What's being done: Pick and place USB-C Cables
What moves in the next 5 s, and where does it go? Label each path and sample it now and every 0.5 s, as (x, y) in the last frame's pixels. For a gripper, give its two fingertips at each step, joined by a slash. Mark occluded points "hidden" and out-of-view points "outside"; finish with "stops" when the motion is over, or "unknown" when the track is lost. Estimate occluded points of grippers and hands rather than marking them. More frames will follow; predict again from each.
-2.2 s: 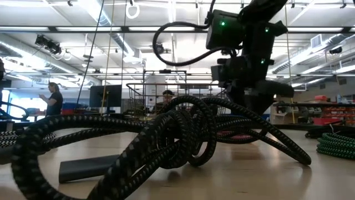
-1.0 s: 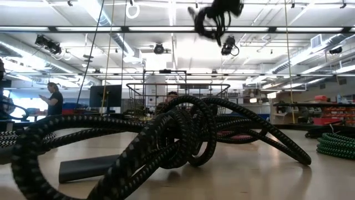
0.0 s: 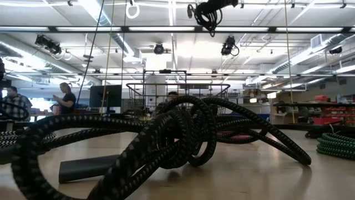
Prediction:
black coiled cable: (206, 17) (194, 46) (187, 84) (188, 97) (192, 93) (196, 92) hidden hidden hidden hidden hidden
robot's right gripper: (203, 13)/(204, 14) (191, 38)/(192, 39) (184, 79)/(184, 79) (185, 94)/(185, 95) (188, 82)/(189, 82) (192, 85)/(192, 85) (198, 92)/(198, 92) (198, 104)/(198, 104) (199, 104)/(200, 104) (197, 102)/(198, 103) (195, 66)/(196, 67)

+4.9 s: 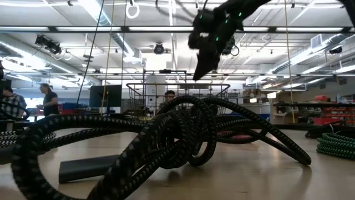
robot's left gripper: outside (109, 4)/outside (93, 0)/outside (102, 9)/outside (100, 23)/(110, 17) (41, 72)/(55, 78) (66, 115)/(84, 119) (87, 124)/(105, 126) (78, 135)/(97, 137) (85, 138)/(93, 139) (96, 122)/(97, 121)
robot's right gripper: (194, 78)/(195, 79) (209, 17)/(210, 19) outside outside stops

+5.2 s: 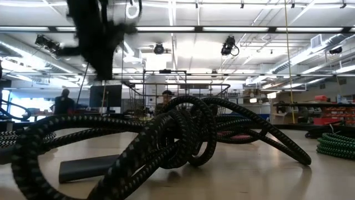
short dark cable: (112, 79) (140, 4) (160, 25) (185, 86) hidden hidden hidden hidden hidden hidden hidden
robot's left gripper: (108, 83)/(110, 83) (139, 9)/(140, 9) (156, 30)/(157, 29) (180, 88)/(180, 87) (175, 109)/(175, 109) (175, 109)/(175, 109) (175, 109)/(175, 109) (176, 108)/(176, 108) (176, 111)/(177, 111) (176, 112)/(176, 111) (178, 110)/(180, 109)

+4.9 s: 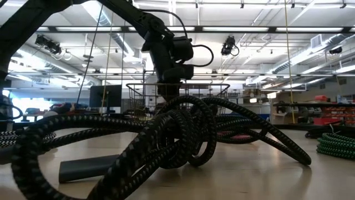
robot's left gripper: (177, 111)/(179, 110) (191, 77)/(194, 73) (177, 35)/(179, 26) (149, 27)/(154, 21) (151, 27)/(159, 23) (147, 31)/(152, 26) outside outside (72, 26)/(65, 23) outside outside
robot's right gripper: outside outside outside outside outside outside outside outside outside outside (226, 5)/(226, 8)

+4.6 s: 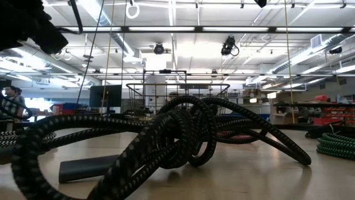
black cable with red tie: hidden hidden hidden hidden hidden hidden (54, 45) (94, 23) (139, 21) (158, 54) (169, 88)
robot's left gripper: outside outside outside outside outside outside outside/(2, 100) (117, 13)/(119, 11) (157, 12)/(158, 10) (162, 61)/(162, 60) (170, 98)/(169, 97)
robot's right gripper: outside (224, 8)/(225, 11) (219, 5)/(219, 9) outside outside outside outside outside outside outside outside

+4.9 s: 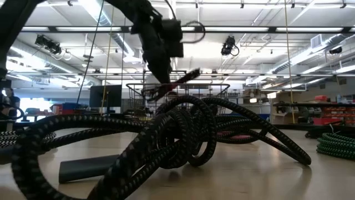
black cable with red tie: (169, 87) (171, 95) (173, 104) (175, 113) hidden hidden hidden hidden hidden hidden hidden
robot's left gripper: (170, 91)/(170, 91) (170, 103)/(170, 102) (174, 104)/(174, 104) (173, 114)/(172, 113) (173, 116)/(172, 115) (173, 122)/(173, 121) (173, 123)/(173, 122) (187, 90)/(189, 88) (155, 69)/(159, 63) (152, 26)/(154, 15) outside
robot's right gripper: outside outside outside outside outside outside outside outside outside outside (271, 15)/(272, 17)

